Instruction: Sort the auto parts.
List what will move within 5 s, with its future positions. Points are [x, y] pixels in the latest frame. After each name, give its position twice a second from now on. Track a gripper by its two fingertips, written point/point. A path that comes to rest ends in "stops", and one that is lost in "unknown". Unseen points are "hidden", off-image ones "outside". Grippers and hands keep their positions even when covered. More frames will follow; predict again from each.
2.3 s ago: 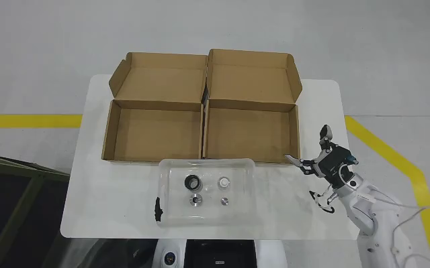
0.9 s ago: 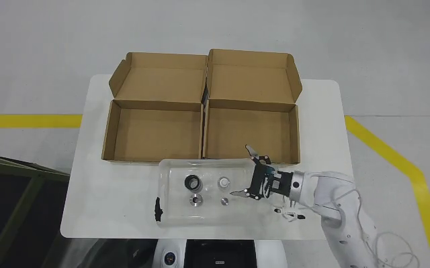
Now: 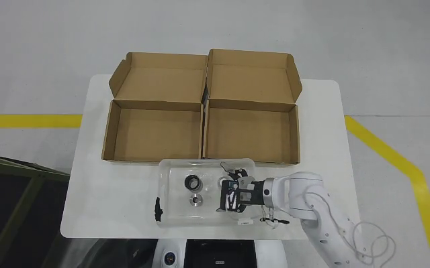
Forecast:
small white-capped bottle: [224, 183] [224, 183] [223, 183] [220, 184] [221, 179] [232, 163] [244, 147] [233, 132] [225, 123] [223, 122] [221, 122]
robot's right gripper: [218, 214]/[221, 166] [217, 208]/[222, 166] [215, 193]/[218, 175] [211, 195]/[212, 182] [210, 190]/[211, 174] [227, 169]/[230, 154] [236, 152]/[240, 138] [225, 138]/[229, 125] [218, 125]/[222, 114] [216, 123]/[220, 112] [212, 129]/[221, 109]

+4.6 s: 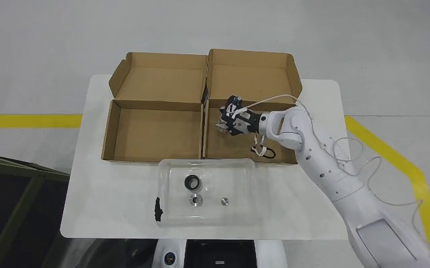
robot's right gripper: [216, 124]/[220, 114] [212, 132]/[223, 105] [214, 148]/[227, 105] [217, 171]/[229, 124] [217, 197]/[223, 151] [218, 210]/[222, 162] [219, 217]/[221, 168] [221, 222]/[222, 173] [223, 218]/[225, 175] [222, 219]/[222, 183] [223, 212]/[222, 194]

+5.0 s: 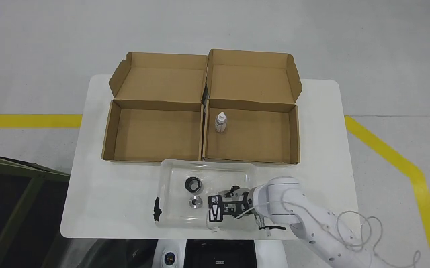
small metal fitting: hidden hidden [207, 182] [212, 172] [221, 156] [228, 145] [232, 138] [237, 131] [239, 127] stops
robot's right gripper: [223, 212]/[222, 194] [217, 199]/[217, 195] [206, 192]/[206, 187] [209, 173]/[209, 169] [218, 159]/[220, 154] [228, 142]/[229, 138] [234, 127]/[235, 123] [236, 125]/[237, 122] [237, 128]/[239, 125] [235, 135]/[241, 124] [233, 137]/[240, 119]

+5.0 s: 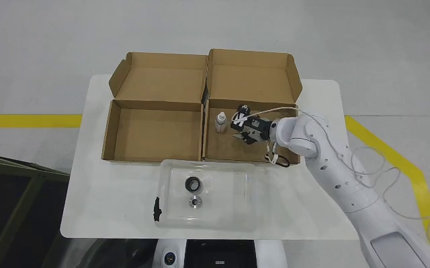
black cylindrical sleeve: [193, 185] [193, 185] [193, 185] [193, 185] [193, 185] [193, 185] [193, 185] [191, 184] [187, 182] [184, 178] [182, 162]
robot's right gripper: [233, 137]/[240, 119] [225, 151]/[233, 126] [204, 184]/[210, 151] [193, 199]/[195, 164] [189, 199]/[191, 165] [188, 196]/[190, 168] [190, 198]/[191, 168] [188, 191]/[188, 172] [183, 194]/[183, 173] [180, 190]/[180, 168] [180, 178]/[182, 154]

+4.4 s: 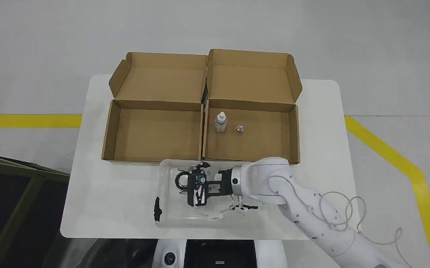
black cylindrical sleeve: [184, 181] [183, 165] [181, 150] [180, 136] [180, 130] [180, 125] stops
robot's right gripper: [181, 192]/[181, 170] [180, 180]/[182, 157] [177, 166]/[180, 143] [172, 146]/[176, 125] [170, 133]/[174, 114] [172, 130]/[177, 113] [174, 130]/[179, 114] [168, 133]/[174, 109] [163, 156]/[167, 122] [176, 186]/[179, 149] [184, 199]/[186, 162]

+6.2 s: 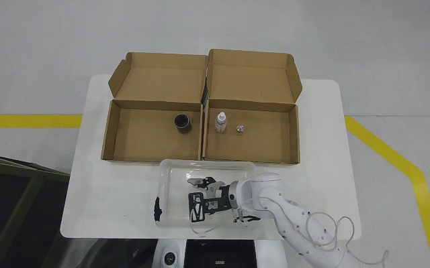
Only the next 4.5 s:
large silver metal bushing: hidden hidden hidden [189, 189] [186, 182] [186, 173] [188, 162] [186, 153] [180, 143] [173, 137]
robot's right gripper: [193, 213]/[191, 179] [193, 212]/[191, 183] [191, 204]/[189, 192] [186, 197]/[185, 184] [182, 191]/[182, 176] [180, 181]/[181, 166] [182, 171]/[183, 156] [180, 163]/[182, 147] [174, 151]/[176, 136] [167, 144]/[168, 129]

